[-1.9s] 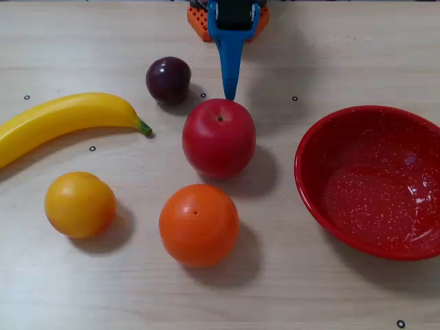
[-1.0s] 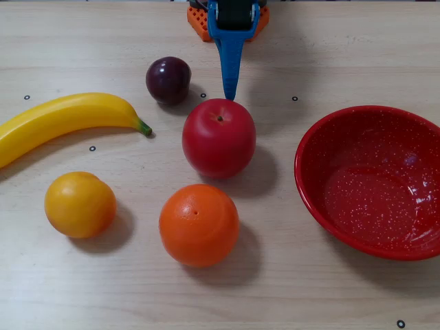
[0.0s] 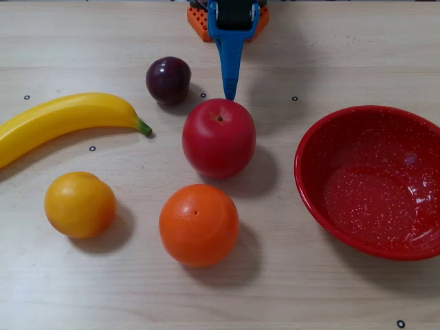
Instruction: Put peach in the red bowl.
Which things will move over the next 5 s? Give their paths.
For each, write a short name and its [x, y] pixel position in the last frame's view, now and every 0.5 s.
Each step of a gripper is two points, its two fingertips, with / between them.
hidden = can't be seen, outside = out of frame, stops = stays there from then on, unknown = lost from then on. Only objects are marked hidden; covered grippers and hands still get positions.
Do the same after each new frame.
blue robot gripper: [230, 99]/[230, 96] [229, 100]/[229, 97] [225, 94]/[225, 91] [201, 78]/[202, 75] [159, 66]/[161, 62] [116, 53]/[120, 48] [82, 102]/[96, 76] [78, 183]/[85, 131] [90, 190]/[81, 141] [87, 194]/[76, 148] [89, 204]/[76, 158]

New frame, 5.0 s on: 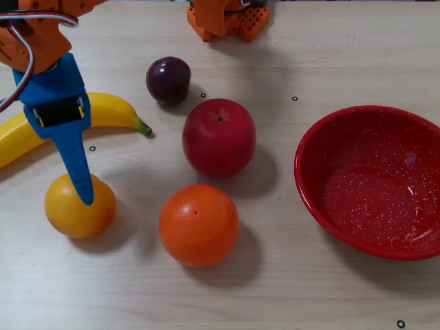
blue robot gripper: [89, 204]/[76, 158] [87, 218]/[74, 171] [92, 222]/[77, 176] [94, 227]/[79, 180] [94, 231]/[79, 184] [94, 235]/[79, 187] [96, 238]/[80, 189] [98, 239]/[81, 191] [115, 241]/[94, 197] [113, 243]/[93, 197] [108, 241]/[92, 198]

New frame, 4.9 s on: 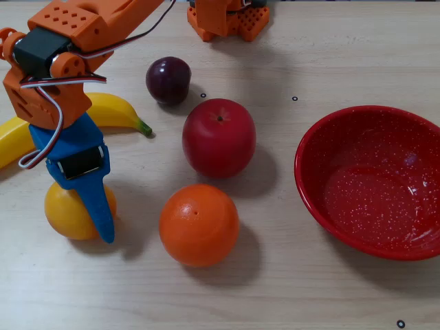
yellow-orange peach: [80, 208] [62, 212] [59, 212] [59, 212] [59, 215] [57, 215] [44, 211] [40, 211] stops
blue robot gripper: [109, 241]/[92, 197] [105, 238]/[92, 198] [103, 244]/[89, 198] [88, 251]/[81, 200] [68, 257]/[72, 201] [68, 255]/[71, 200] [64, 253]/[69, 199] [48, 253]/[64, 200] [31, 253]/[59, 201] [20, 250]/[52, 200] [9, 246]/[45, 199]

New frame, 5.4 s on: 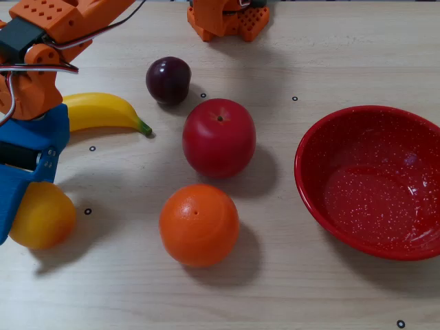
yellow-orange peach: [40, 215] [38, 216] [37, 217] [38, 216] [39, 214] [38, 214] [37, 214] [38, 210] [39, 201] [25, 140] [56, 58]
blue robot gripper: [0, 243]/[40, 198] [7, 247]/[46, 200] [14, 250]/[52, 202] [19, 251]/[55, 204] [21, 251]/[56, 205] [21, 250]/[56, 205] [22, 250]/[56, 205] [24, 247]/[56, 200] [27, 238]/[56, 190] [4, 173]/[41, 130] [44, 83]/[77, 52]

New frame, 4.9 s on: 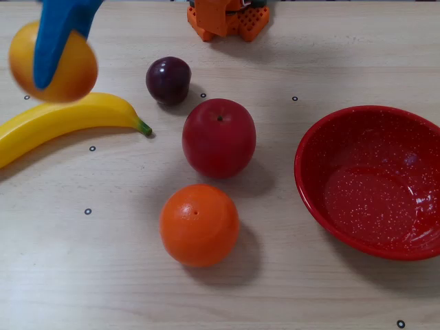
yellow-orange peach: [54, 61] [67, 45] [184, 63] [266, 92] [347, 122] [360, 142] [354, 160] [354, 164] stops
blue robot gripper: [41, 87]/[74, 55] [57, 67]/[89, 38] [208, 78]/[177, 47] [299, 111]/[248, 79] [390, 143]/[318, 111] [411, 158]/[330, 126] [413, 167]/[328, 138] [372, 123]/[313, 101] [319, 65]/[295, 52] [262, 15]/[265, 11] [220, 14]/[221, 12]

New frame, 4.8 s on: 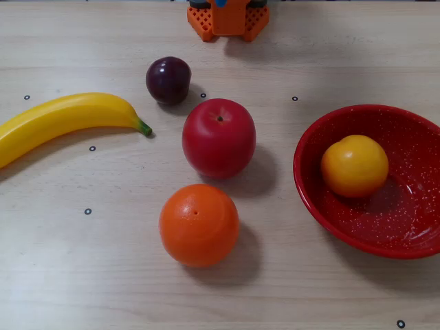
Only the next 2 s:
blue robot gripper: [221, 6]/[221, 3] [220, 27]/[221, 25] [225, 98]/[225, 96] stops

